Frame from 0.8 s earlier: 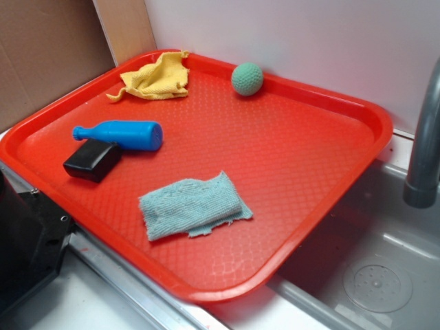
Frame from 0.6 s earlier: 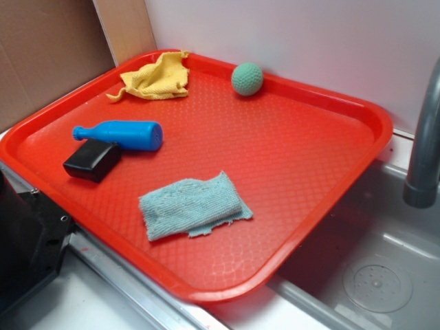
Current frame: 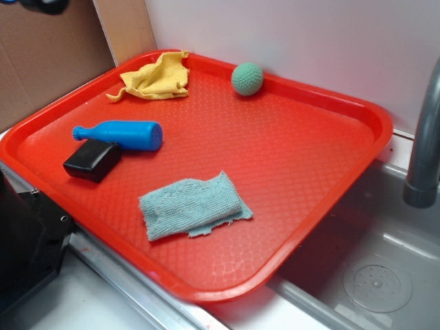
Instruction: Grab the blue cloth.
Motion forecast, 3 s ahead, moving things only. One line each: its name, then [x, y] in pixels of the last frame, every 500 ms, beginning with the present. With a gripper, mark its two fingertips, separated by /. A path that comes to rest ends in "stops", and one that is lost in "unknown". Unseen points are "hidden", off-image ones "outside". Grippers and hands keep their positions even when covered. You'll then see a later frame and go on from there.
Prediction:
light blue cloth: [193, 207] [193, 207] [193, 208] [193, 209] [192, 211] [191, 210] [186, 167]
robot's right gripper: [26, 4]/[62, 13] [126, 56]/[163, 72] [188, 116]/[224, 140] [187, 183]/[221, 214] [193, 213]/[224, 245] [197, 209]/[215, 223] [190, 186]/[201, 194]

